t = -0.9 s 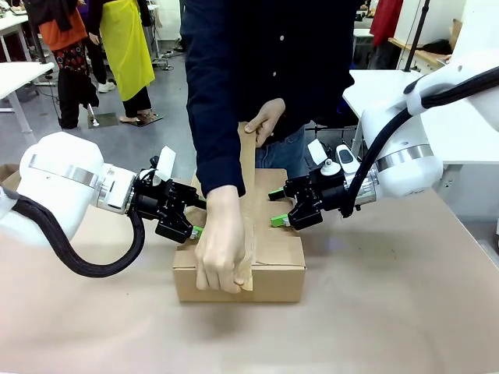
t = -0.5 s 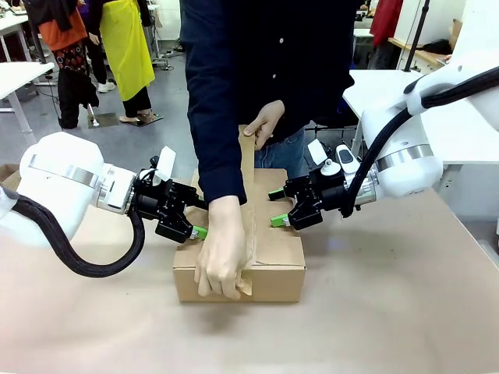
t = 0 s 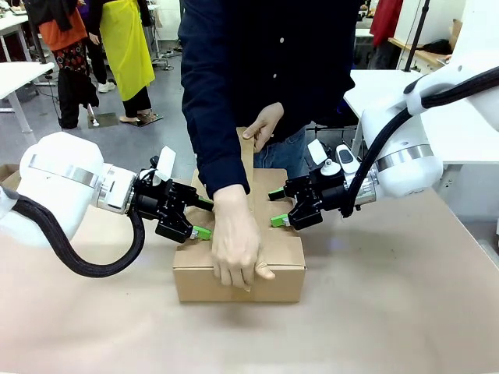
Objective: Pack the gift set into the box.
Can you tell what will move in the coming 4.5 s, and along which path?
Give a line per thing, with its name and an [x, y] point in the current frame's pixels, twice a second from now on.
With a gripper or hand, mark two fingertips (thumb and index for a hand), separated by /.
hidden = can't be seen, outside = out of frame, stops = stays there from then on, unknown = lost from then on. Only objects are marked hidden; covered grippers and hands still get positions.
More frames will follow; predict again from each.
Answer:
brown packing tape strip: [243, 215] [243, 217] [242, 218] [242, 220] [242, 223] stops
brown packing tape roll: [245, 140] [246, 143] [245, 144] [246, 147] [246, 156] [249, 162] [264, 159] [275, 157] hidden hidden
hand on the left: [273, 277]/[250, 284] [279, 266]/[251, 291] [273, 218]/[252, 264] [268, 190]/[252, 225] [264, 163]/[251, 195] [260, 146]/[250, 173] [255, 162]/[246, 181] [251, 175]/[242, 187] outside outside
hand on the right: [244, 136]/[257, 151] [245, 139]/[257, 154] [244, 141]/[257, 155] [245, 144]/[257, 157] [247, 153]/[257, 163] [251, 160]/[260, 167] [262, 159]/[274, 167] [273, 160]/[286, 168] [282, 167]/[293, 177] [292, 175]/[300, 185]
robot's left gripper: [210, 236]/[214, 208] [210, 236]/[214, 208] [210, 236]/[214, 208] [210, 236]/[214, 208] [210, 236]/[214, 208] [210, 236]/[214, 208] [210, 236]/[214, 208] [210, 236]/[214, 208] [210, 236]/[214, 208] [131, 205]/[144, 177]
robot's right gripper: [269, 200]/[271, 222] [269, 199]/[271, 221] [269, 199]/[271, 221] [269, 200]/[271, 222] [269, 200]/[271, 222] [269, 200]/[271, 222] [269, 200]/[271, 222] [269, 200]/[271, 222] [269, 200]/[271, 222] [360, 163]/[362, 175]

